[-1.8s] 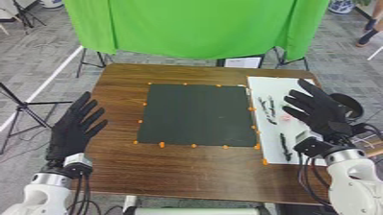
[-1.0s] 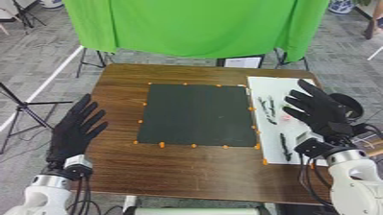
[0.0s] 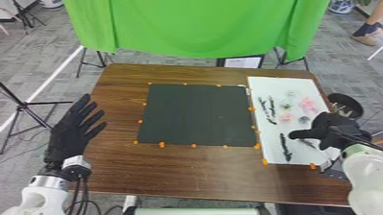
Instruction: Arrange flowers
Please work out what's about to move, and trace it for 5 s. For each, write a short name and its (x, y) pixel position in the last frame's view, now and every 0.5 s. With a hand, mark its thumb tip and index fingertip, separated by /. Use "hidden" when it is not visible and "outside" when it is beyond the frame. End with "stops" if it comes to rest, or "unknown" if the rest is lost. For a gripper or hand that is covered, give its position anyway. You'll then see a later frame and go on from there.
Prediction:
dark green leafy sprig: (285, 148) (285, 148) (285, 148) hidden hidden (280, 141) (250, 128) (206, 121) (183, 122) (173, 128) (173, 131)
left robot hand: (77, 106)/(88, 95) (79, 106)/(91, 94) (80, 106)/(92, 94) (80, 106)/(92, 94) (80, 107)/(92, 95) (79, 107)/(91, 95) (71, 105)/(83, 93) (64, 107)/(77, 95) (66, 106)/(79, 94) (72, 101)/(86, 89) (71, 105)/(84, 93)
right robot hand: (290, 136)/(314, 125) (282, 149)/(304, 139) (277, 154)/(296, 144) (277, 154)/(288, 147) (276, 153)/(283, 148) (273, 147)/(279, 141) (245, 128)/(251, 124) (203, 118)/(207, 115) (179, 119)/(184, 114) (166, 124)/(172, 118) (174, 129)/(178, 119)

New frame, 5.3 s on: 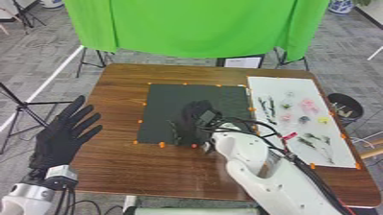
dark green leafy sprig: (175, 133) (175, 133) (173, 133) (171, 133) (167, 134) stops
left robot hand: (69, 109)/(82, 97) (70, 109)/(83, 97) (72, 110)/(85, 97) (74, 110)/(88, 97) (77, 109)/(90, 97) (75, 112)/(88, 100) (75, 112)/(88, 100) (77, 112)/(90, 100) stops
right robot hand: (181, 131)/(184, 118) (178, 135)/(184, 126) (175, 136)/(177, 127) (170, 138)/(171, 128) (166, 138)/(169, 128) (169, 136)/(172, 126) (178, 135)/(182, 124) (172, 137)/(177, 128) (169, 141)/(170, 129) (164, 142)/(167, 130) (184, 128)/(191, 114)

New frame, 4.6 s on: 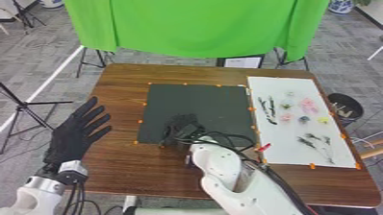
branching green sprig with thin stems: (317, 146) hidden hidden (317, 146) (317, 146) (317, 146) (317, 144) (317, 143) (317, 143) (317, 140) (301, 119)
left robot hand: (82, 110)/(95, 98) (79, 112)/(92, 100) (75, 114)/(89, 102) (75, 116)/(87, 104) (74, 116)/(86, 104) stops
right robot hand: (163, 142)/(166, 130) (189, 125)/(197, 110) (216, 108)/(227, 89) (288, 108)/(307, 95) (312, 132)/(334, 117) (319, 147)/(337, 133) (318, 150)/(327, 143) (317, 138)/(328, 127) (316, 143)/(324, 134) (315, 145)/(320, 138) (300, 125)/(305, 120)

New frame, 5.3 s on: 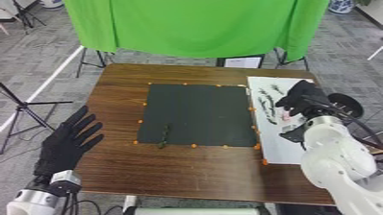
branching green sprig with thin stems: (276, 98) (214, 111) (194, 126) stops
left robot hand: (73, 119)/(86, 107) (76, 121)/(89, 108) (79, 120)/(92, 107) (82, 119)/(95, 106) (81, 120)/(94, 107) (80, 120)/(93, 108) stops
right robot hand: (276, 105)/(284, 100) (216, 114)/(220, 109) (197, 127)/(201, 120) (195, 129)/(199, 122) (198, 118)/(208, 110) (202, 107)/(218, 99) (212, 103)/(230, 93) (232, 107)/(246, 97) (251, 111)/(262, 101) (259, 113)/(267, 105) (259, 108)/(264, 101)

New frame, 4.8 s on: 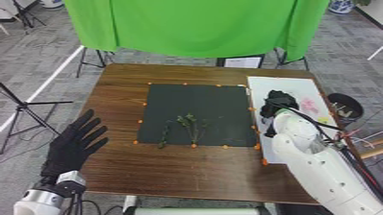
forked dark green sprig: (267, 112) (265, 112) (265, 112) (265, 112) (256, 113) (254, 109) (242, 106) (230, 127) stops
right robot hand: (261, 114)/(265, 109) (256, 99)/(263, 90) (254, 106)/(262, 98) (252, 114)/(261, 105) (251, 114)/(256, 107) (248, 107)/(252, 101) (235, 105)/(241, 97) (226, 128)/(229, 122) (245, 124)/(249, 118) (264, 120)/(268, 114) (284, 116)/(288, 110)

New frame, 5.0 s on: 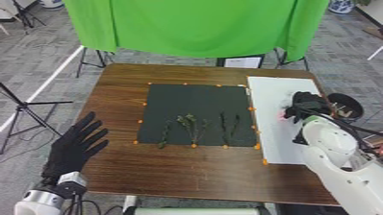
small pink flower: (282, 115) (282, 115) (273, 113) (265, 108) (222, 105) (168, 119) (146, 130) (144, 131) (148, 129) (151, 128) (152, 128)
left robot hand: (80, 125)/(93, 113) (80, 125)/(93, 113) (78, 125)/(92, 113) (72, 119)/(85, 108) (68, 115)/(81, 103) (66, 113)/(80, 101) (66, 112)/(80, 100) (68, 111)/(82, 99) (69, 111)/(83, 99) (69, 113)/(82, 101) (69, 115)/(82, 103)
right robot hand: (284, 116)/(288, 110) (280, 121)/(283, 115) (274, 118)/(278, 113) (265, 113)/(270, 106) (225, 110)/(227, 102) (172, 123)/(171, 113) (149, 133)/(147, 122) (146, 134)/(143, 123) (149, 132)/(147, 121) (172, 128)/(172, 114) (223, 119)/(227, 105)

